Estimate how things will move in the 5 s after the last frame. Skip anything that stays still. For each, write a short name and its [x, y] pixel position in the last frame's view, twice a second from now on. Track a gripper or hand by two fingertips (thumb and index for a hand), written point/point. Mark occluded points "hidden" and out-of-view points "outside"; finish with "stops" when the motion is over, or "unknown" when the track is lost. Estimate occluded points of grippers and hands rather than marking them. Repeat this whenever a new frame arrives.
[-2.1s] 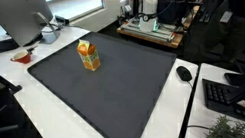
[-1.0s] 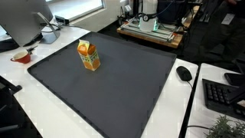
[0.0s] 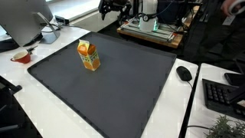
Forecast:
human hand: [232, 5]/[230, 15] [234, 3]/[232, 11] [235, 1]/[233, 8] [227, 5]/[224, 15] [226, 3]/[223, 11] [226, 1]/[223, 7] [230, 0]/[229, 3] [226, 2]/[225, 11] [221, 5]/[219, 14] [219, 5]/[217, 14] [216, 5]/[215, 14]
gripper: [103, 18]/[118, 20] [103, 20]/[118, 21] [112, 33]/[122, 31] [107, 46]/[116, 42] [105, 50]/[114, 46] [101, 58]/[109, 52] [99, 62]/[107, 55] [98, 62]/[106, 55] [94, 64]/[102, 56] [93, 66]/[101, 57] [92, 66]/[100, 57]

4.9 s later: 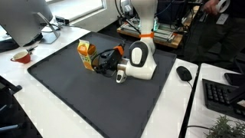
orange juice carton: [89, 55] [89, 55] [89, 55] [88, 54] [88, 52] [87, 49] stops
gripper: [92, 66]/[100, 57] [90, 65]/[99, 56] [90, 64]/[97, 56] [90, 64]/[96, 57] [89, 64]/[96, 57] [88, 60]/[95, 53] [88, 58]/[95, 50] stops

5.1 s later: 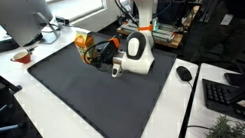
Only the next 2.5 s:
orange juice carton: [86, 48] [88, 51] [89, 53] [90, 55] stops
gripper: [88, 58]/[95, 50] [90, 60]/[96, 53] [91, 64]/[97, 57] [91, 66]/[99, 56] [95, 60]/[103, 50] [105, 48]/[113, 40]

